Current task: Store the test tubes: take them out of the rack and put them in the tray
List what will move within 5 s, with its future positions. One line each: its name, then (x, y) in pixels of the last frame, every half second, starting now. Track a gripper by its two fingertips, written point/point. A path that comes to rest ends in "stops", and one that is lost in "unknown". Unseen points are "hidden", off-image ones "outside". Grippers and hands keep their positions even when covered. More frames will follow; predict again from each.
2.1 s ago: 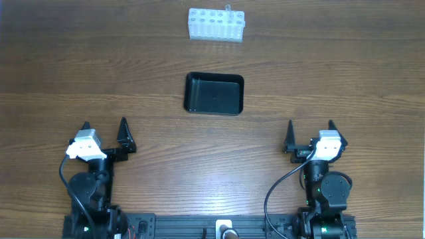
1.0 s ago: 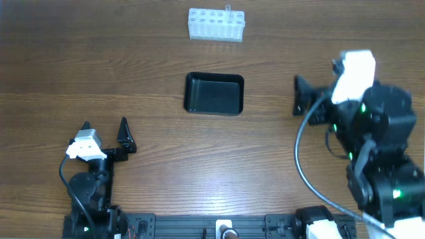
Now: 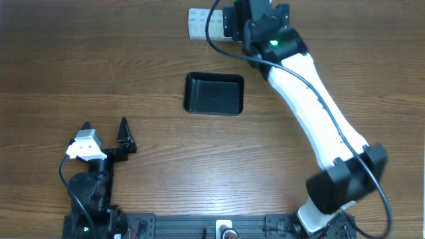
right gripper: (228, 13)/(269, 15) (220, 11)/(258, 13) (212, 8)/(247, 8) (211, 11)/(243, 11) (213, 15)/(242, 15) (222, 15)/(234, 15) (227, 15)/(232, 15) (227, 15)/(232, 15) (226, 14)/(231, 14) (225, 15)/(230, 15) (223, 39)/(228, 39)

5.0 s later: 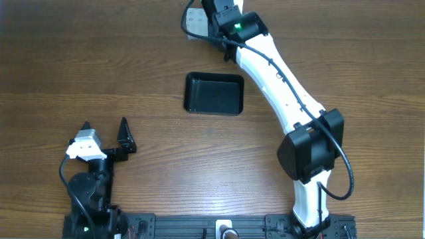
clear test tube: hidden (224, 84) (222, 100) (227, 95) (229, 95) (232, 96) (233, 96) (232, 96) (233, 97) (236, 96) (237, 96)
right gripper: (223, 39)/(228, 39) (222, 74)/(227, 74) (220, 87)/(225, 87) (226, 83)/(231, 83) (227, 83)/(233, 83) (230, 84)/(235, 84) (231, 84)/(236, 84) (230, 84)/(235, 84) (229, 85)/(236, 85) (227, 82)/(237, 83) (225, 62)/(237, 62)

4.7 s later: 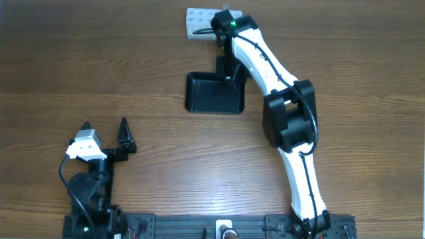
clear test tube: (226, 19) hidden (226, 19) (226, 19) hidden hidden hidden hidden hidden hidden (227, 48)
right gripper: (226, 80)/(238, 81) (224, 50)/(236, 50) (220, 21)/(233, 21) (221, 15)/(234, 15) (218, 11)/(230, 11) (220, 11)/(231, 11) (224, 11)/(229, 11) (224, 11)/(229, 11) (222, 11)/(226, 11) (223, 11)/(227, 11) (224, 29)/(229, 29)

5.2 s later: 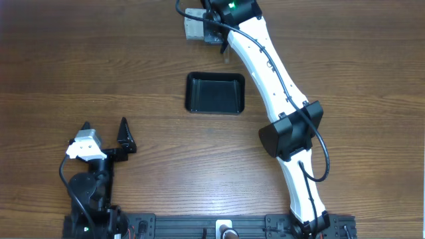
clear test tube: (227, 48) (228, 78) (228, 84) (227, 90) (225, 92) (224, 93) (224, 93) (226, 93) (229, 93) stops
right gripper: (224, 40)/(230, 40) (226, 66)/(231, 66) (225, 71)/(230, 71) (224, 76)/(229, 76) (223, 78)/(228, 78) (221, 79)/(227, 79) (219, 81)/(227, 81) (220, 84)/(233, 84) (240, 89)/(257, 91) (260, 95)/(282, 97) (285, 101)/(320, 104)

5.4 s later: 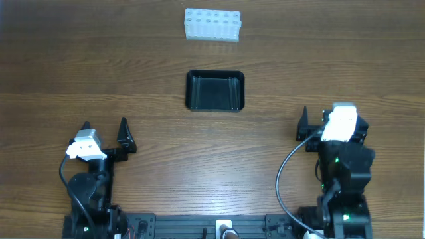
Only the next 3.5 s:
right gripper: (305, 106)/(351, 109) (301, 112)/(345, 114) (300, 116)/(342, 118) (297, 120)/(338, 121) (294, 120)/(335, 121) stops

